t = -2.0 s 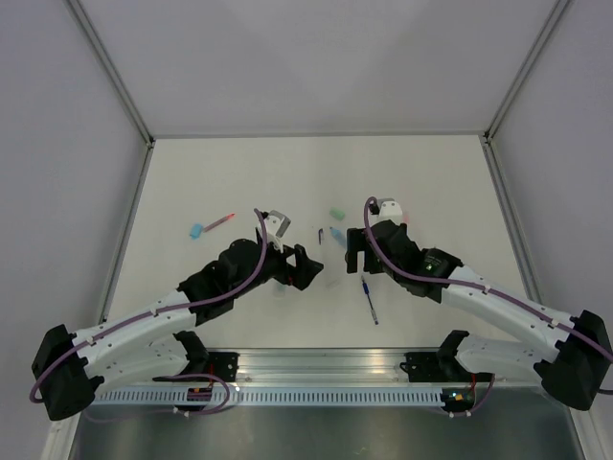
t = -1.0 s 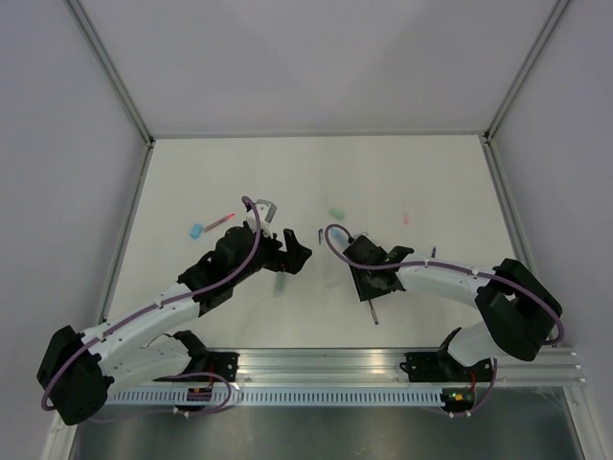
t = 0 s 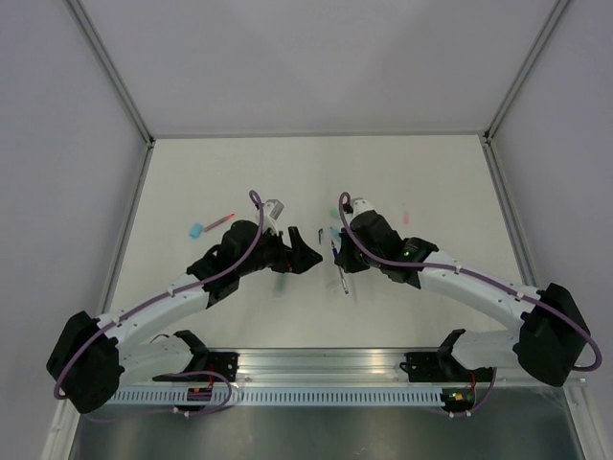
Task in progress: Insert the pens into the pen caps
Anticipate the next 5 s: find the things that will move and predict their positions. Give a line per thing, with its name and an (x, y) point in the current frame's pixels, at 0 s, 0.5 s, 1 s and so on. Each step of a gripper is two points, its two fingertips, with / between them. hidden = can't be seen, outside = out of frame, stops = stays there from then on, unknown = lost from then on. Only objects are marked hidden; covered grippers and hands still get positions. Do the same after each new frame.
blue ballpoint pen: (339, 267) (332, 269) (328, 268) (328, 270) (331, 268) (351, 249) (370, 238) (382, 230) stops
robot's left gripper: (300, 253)/(321, 256) (313, 247)/(331, 247) (322, 243)/(330, 242) (331, 243)/(331, 243) (332, 242)/(332, 242) (310, 221)/(329, 220) (314, 224)/(329, 224) (316, 227)/(329, 228) (313, 233)/(324, 235) stops
robot's right gripper: (339, 260)/(339, 260) (329, 259)/(329, 259) (326, 260)/(326, 260) (321, 266)/(330, 262) (327, 279)/(327, 279) (353, 257)/(353, 257) (373, 240)/(373, 240) stops

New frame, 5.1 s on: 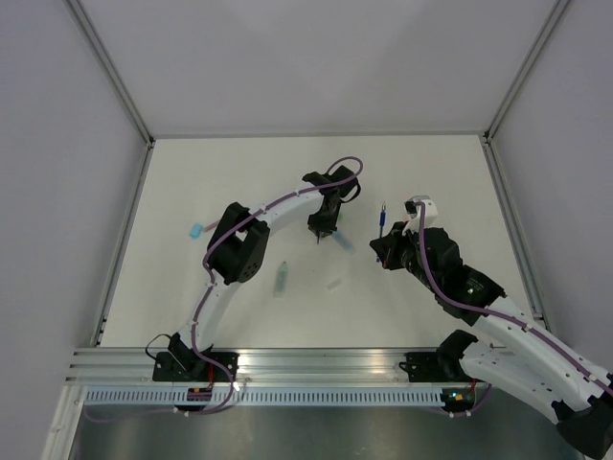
blue ballpoint pen: (381, 232) (378, 233) (369, 238) (359, 244) (357, 245) (354, 246) (348, 248) (345, 251) (342, 253) (340, 251) (337, 251)
slim dark blue pen cap: (319, 236) (317, 236) (324, 232) (335, 225) (347, 212) (346, 208) (344, 205) (342, 204) (340, 206) (337, 210) (335, 211)
robot's left gripper: (318, 235)/(322, 236) (318, 237)/(319, 237) (313, 241)/(314, 241) (340, 222)/(341, 222) (347, 209)/(348, 209) (347, 206)/(347, 206) (343, 201)/(344, 201) (342, 202)/(342, 203) (341, 203)/(341, 203) (337, 209)/(338, 209) (334, 209)/(335, 209)
robot's right gripper: (375, 242)/(375, 242) (372, 243)/(372, 243) (363, 249)/(363, 249) (352, 257)/(352, 257) (349, 256)/(349, 256) (345, 257)/(345, 257) (340, 260)/(340, 260) (337, 262)/(337, 262) (333, 265)/(333, 265) (331, 261)/(331, 261) (328, 263)/(328, 263)

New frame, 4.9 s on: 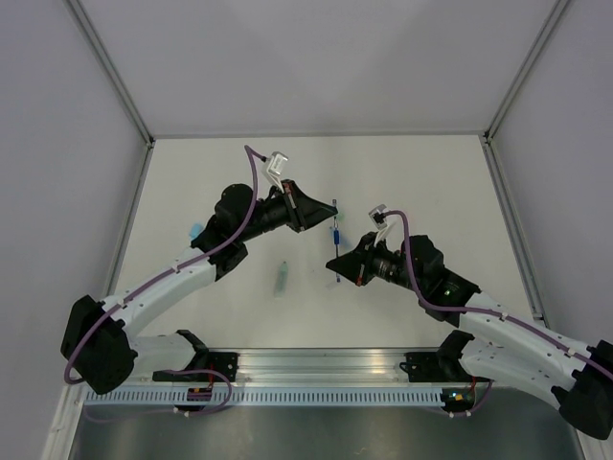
blue ballpoint pen: (337, 252) (335, 250) (333, 249) (333, 247) (331, 250) (329, 252) (327, 254) (324, 249) (323, 243) (331, 256) (328, 239)
slim dark blue pen cap: (335, 211) (333, 213) (331, 217) (331, 217) (329, 219) (327, 221) (322, 224) (318, 220) (317, 214) hidden (325, 205)
robot's left gripper: (335, 209)/(336, 209) (333, 210)/(334, 210) (332, 217)/(333, 217) (329, 219)/(335, 223) (330, 207)/(338, 212) (335, 213)/(336, 213) (332, 216)/(332, 216) (329, 211)/(329, 211) (327, 207)/(327, 207) (333, 203)/(333, 203) (336, 198)/(336, 198)
robot's right gripper: (329, 263)/(329, 263) (327, 261)/(327, 261) (325, 259)/(325, 259) (325, 257)/(325, 257) (324, 259)/(324, 259) (321, 263)/(321, 263) (321, 263)/(321, 263) (319, 258)/(319, 258) (320, 251)/(320, 251) (320, 248)/(323, 246) (344, 252)/(358, 244)

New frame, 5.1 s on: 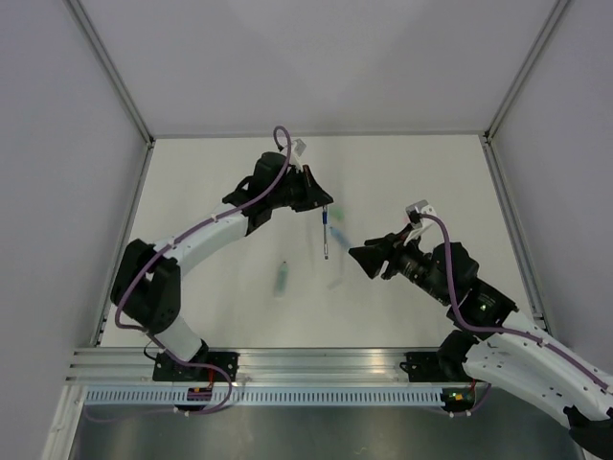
blue ballpoint pen: (326, 231) (310, 241) (313, 246) stops
slim dark blue pen cap: (325, 205) (310, 219) (311, 226) stops
light blue highlighter: (342, 239) (342, 239) (342, 239) (342, 239) (342, 239) (342, 239) hidden hidden (321, 239) (313, 244) (314, 246)
robot's left gripper: (330, 200)/(330, 200) (313, 218)/(313, 218) (305, 222)/(313, 221) (280, 207)/(308, 204) (273, 242)/(298, 241) (272, 237)/(296, 236) (270, 238)/(295, 237) (277, 242)/(299, 239) (293, 240)/(310, 234) (306, 232)/(315, 228) (323, 233)/(324, 233)
robot's right gripper: (350, 249)/(365, 242) (349, 250)/(365, 244) (352, 251)/(368, 245) (344, 242)/(362, 237) (340, 239)/(357, 233) (344, 249)/(357, 244) (346, 249)/(354, 246) (346, 253)/(352, 251) (324, 253)/(330, 250) (315, 254)/(321, 251) (313, 261)/(324, 254)

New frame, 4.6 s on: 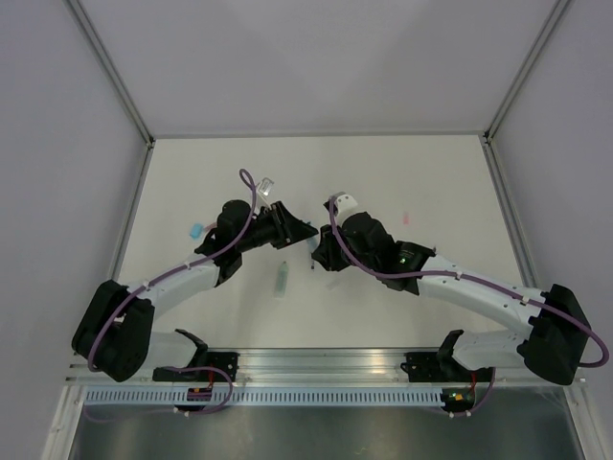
light blue highlighter: (313, 244) (315, 247) (315, 248) (322, 245) (338, 238) (343, 240) stops
robot's left gripper: (313, 231)/(316, 230) (325, 236)/(325, 236) (324, 242)/(323, 243) (325, 237)/(323, 242) (276, 179)/(298, 179) (188, 208)/(211, 201) (188, 223)/(206, 219) (189, 226)/(204, 223) (188, 231)/(202, 229) stops
robot's right gripper: (315, 254)/(321, 251) (312, 266)/(322, 259) (308, 271)/(311, 267) (318, 265)/(319, 264) (340, 252)/(340, 252) (340, 258)/(341, 257) stops

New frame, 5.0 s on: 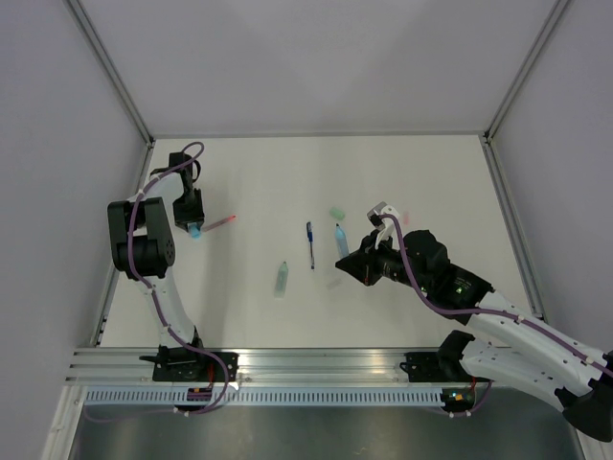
light blue highlighter: (342, 242) (343, 242) (341, 243) (333, 244) (315, 242) (304, 236) (298, 231) (294, 225) (292, 223) (290, 224) (295, 241)
light blue highlighter cap: (194, 231) (194, 230) (203, 219) (230, 186) (280, 200) (295, 206) (294, 206) (290, 208) (287, 206) (284, 205) (288, 220)
robot's left gripper: (189, 231)/(198, 230) (191, 231)/(199, 230) (193, 231)/(198, 230) (221, 180)/(225, 178) (296, 199)/(299, 199) (295, 198)/(299, 198) (293, 199)/(296, 198) (289, 200)/(292, 199) (286, 198)/(290, 198) (286, 212)/(297, 212) (290, 223)/(302, 228)
robot's right gripper: (340, 261)/(340, 261) (340, 261)/(341, 260) (340, 261)/(340, 260) (331, 264)/(332, 263) (314, 265)/(314, 264) (301, 253)/(302, 252) (299, 248)/(299, 248) (295, 241)/(296, 240) (294, 238)/(295, 238) (291, 239)/(292, 239) (295, 258)/(296, 258)

